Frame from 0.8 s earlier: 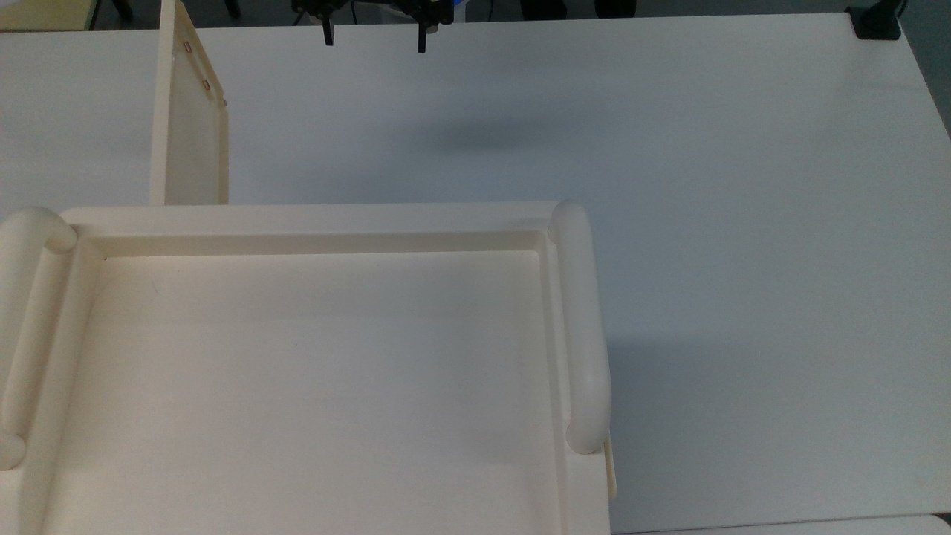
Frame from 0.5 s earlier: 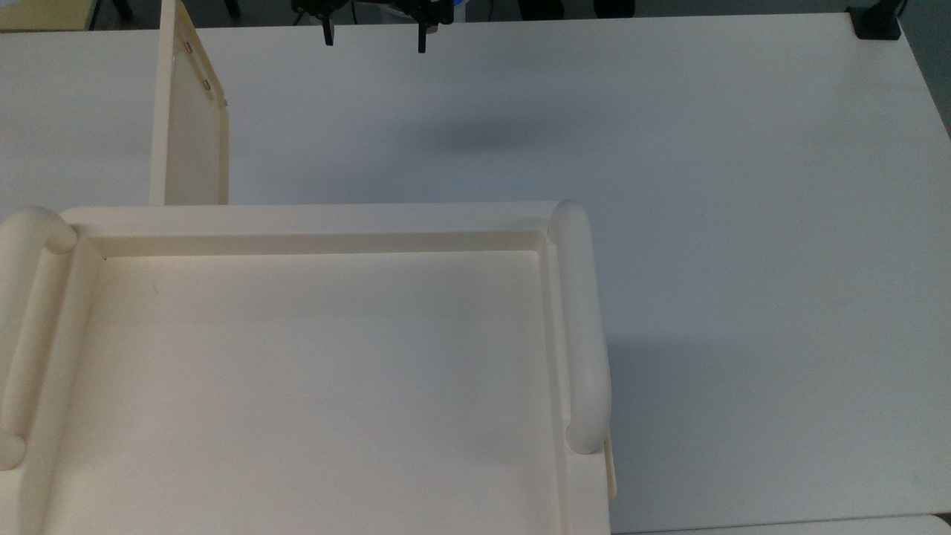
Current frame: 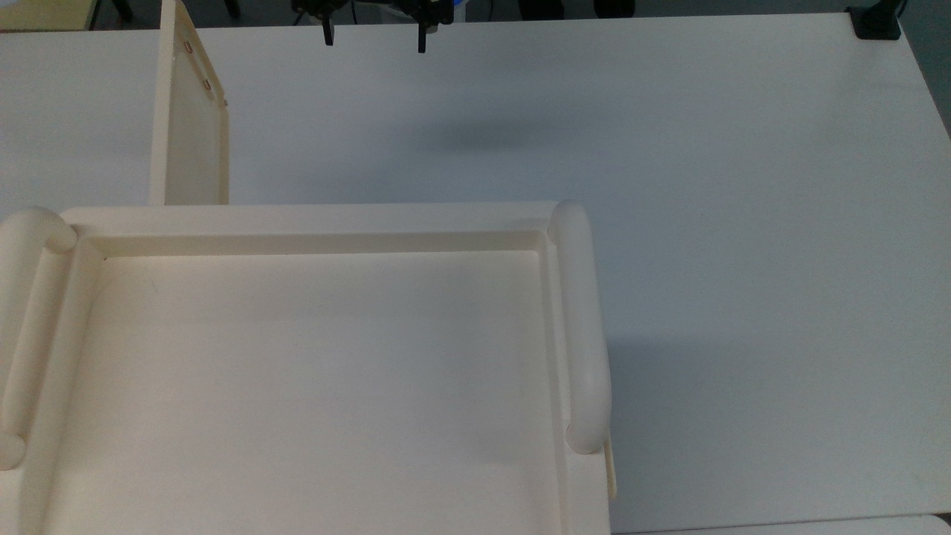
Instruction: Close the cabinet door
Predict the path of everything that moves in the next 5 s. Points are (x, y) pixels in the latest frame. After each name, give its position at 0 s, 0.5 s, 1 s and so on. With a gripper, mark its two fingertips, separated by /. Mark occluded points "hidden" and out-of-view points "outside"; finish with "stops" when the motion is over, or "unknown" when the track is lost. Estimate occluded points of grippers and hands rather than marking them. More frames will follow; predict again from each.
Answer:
cream cabinet door: (190, 146) (190, 146) (190, 146) (190, 146) (190, 146) (190, 146) (192, 146) (213, 148) (284, 170) (344, 213) hidden
gripper: (335, 39)/(419, 47) (341, 43)/(414, 49) (375, 52)/(379, 52) (348, 42)/(349, 42) (276, 1)/(277, 1) outside outside (162, 40)/(163, 40) (260, 124)/(261, 125) (288, 194)/(289, 194) (296, 239)/(297, 239)

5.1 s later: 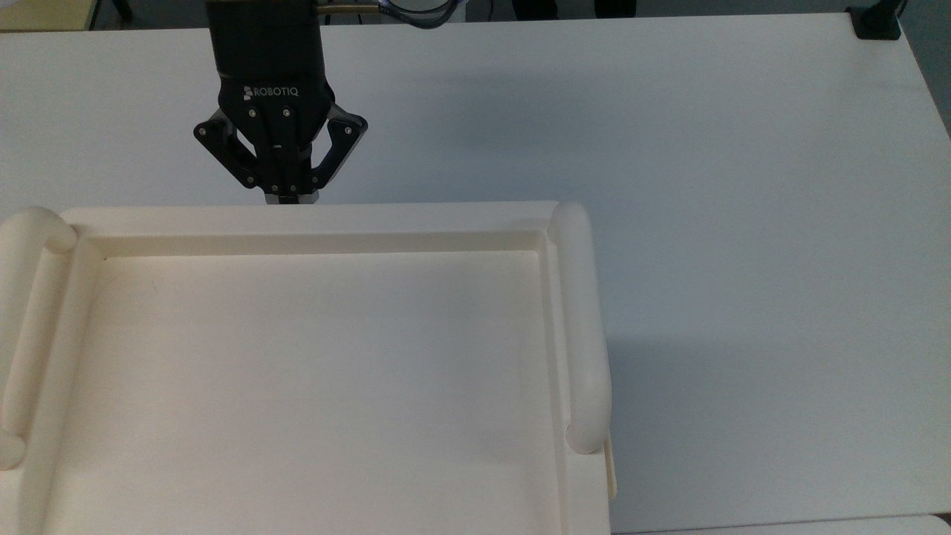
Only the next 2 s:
gripper: (296, 239)/(297, 239) (303, 228)/(304, 228) (332, 116)/(333, 116) (327, 55)/(352, 56) (297, 47)/(382, 50)

